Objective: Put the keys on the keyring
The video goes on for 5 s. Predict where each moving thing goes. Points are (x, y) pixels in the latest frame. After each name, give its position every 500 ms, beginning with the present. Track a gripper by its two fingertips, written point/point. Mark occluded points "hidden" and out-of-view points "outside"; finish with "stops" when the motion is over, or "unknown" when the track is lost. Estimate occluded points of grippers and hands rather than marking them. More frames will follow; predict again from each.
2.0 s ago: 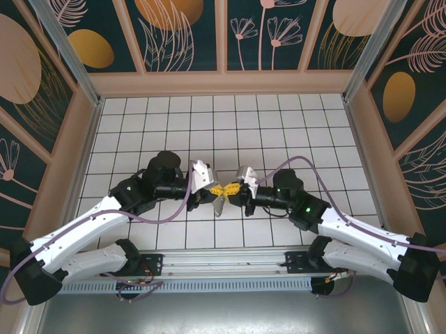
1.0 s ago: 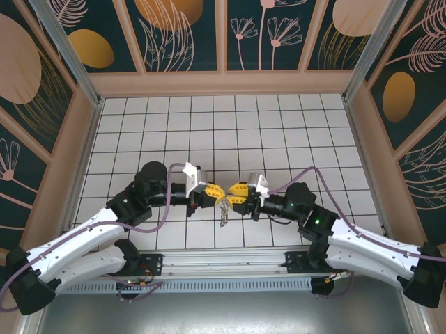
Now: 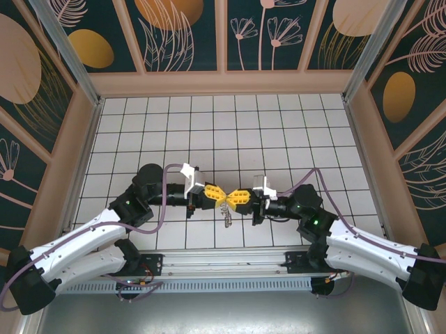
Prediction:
metal keyring holder with rings: (226, 212) (223, 210) (222, 210) (222, 211) (219, 214) (213, 213) (212, 210) stops
small key with yellow head: (228, 199) (225, 198) (221, 201) (216, 206) (214, 208) (209, 210) stops
robot's left gripper: (226, 197)/(226, 198) (225, 194)/(225, 195) (223, 197)/(223, 198) (221, 198)/(221, 199) (216, 203)/(216, 203) (215, 196)/(215, 197) (210, 197)/(211, 197) stops
robot's right gripper: (227, 199)/(227, 199) (226, 196)/(226, 195) (226, 197)/(226, 197) (224, 196)/(224, 196) (226, 194)/(236, 180) (256, 183)/(273, 179) (259, 190)/(277, 190) (256, 193)/(273, 194) (254, 192)/(268, 191) (252, 196)/(263, 195) (250, 192)/(260, 191)

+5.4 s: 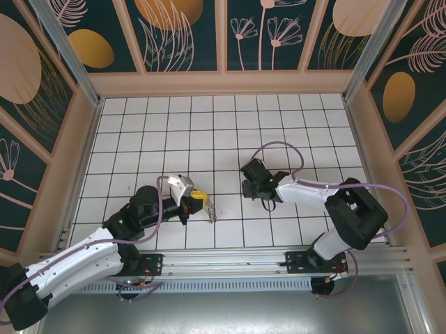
small key with yellow head: (207, 209) (207, 208) (207, 208) (207, 208) (209, 204) (211, 202) stops
small silver key: (254, 198) (254, 198) (253, 197) hidden hidden (218, 212) (216, 203) (215, 196) (215, 196) (214, 194) (215, 192)
robot's right gripper: (248, 188)/(259, 187) (251, 187)/(257, 186) (252, 187)/(253, 187) (250, 187)/(250, 187) (228, 199)/(228, 199) (221, 206)/(221, 206) (219, 191)/(219, 191) (216, 193)/(216, 193) (216, 193)/(216, 193) (216, 192)/(216, 192) (217, 188)/(217, 188)

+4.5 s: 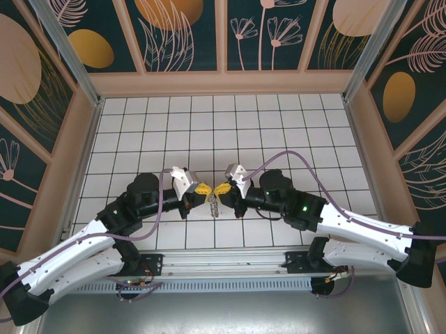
metal keyring holder with rings: (213, 205) (215, 204) (213, 202) (213, 203) (213, 204) (213, 205) (215, 214) (214, 215) (214, 212) (216, 208) (216, 205)
small key with yellow head: (210, 201) (211, 200) (210, 199) (210, 200) (210, 200) (210, 200) (213, 209) (211, 211) (212, 209) (214, 205) (214, 203)
small silver key: (214, 194) (215, 191) (213, 190) (213, 190) (214, 190) (217, 194) (215, 203) (215, 205) (216, 203) (217, 199) (217, 198)
robot's left gripper: (211, 190)/(211, 190) (211, 189)/(211, 190) (210, 188)/(210, 189) (209, 188)/(210, 189) (209, 189)/(209, 189) (209, 189)/(209, 190) (211, 197)/(211, 197) (212, 201)/(212, 201) (213, 201)/(213, 201) (216, 192)/(216, 192) (215, 193)/(216, 194)
robot's right gripper: (216, 191)/(216, 191) (217, 188)/(217, 188) (216, 187)/(216, 187) (216, 187)/(216, 187) (216, 188)/(217, 186) (220, 185)/(224, 181) (223, 199)/(226, 189) (216, 209)/(216, 198) (214, 202)/(214, 202) (218, 194)/(218, 194) (218, 194)/(218, 194)

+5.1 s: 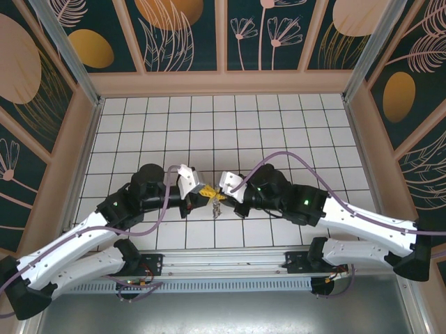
robot's right gripper: (218, 194)/(218, 194) (217, 199)/(217, 198) (219, 201)/(220, 195) (221, 198)/(221, 197) (225, 201)/(228, 193) (221, 203)/(224, 189) (216, 200)/(216, 199) (217, 194)/(217, 194) (221, 197)/(221, 197) (220, 199)/(221, 194) (218, 199)/(219, 197)

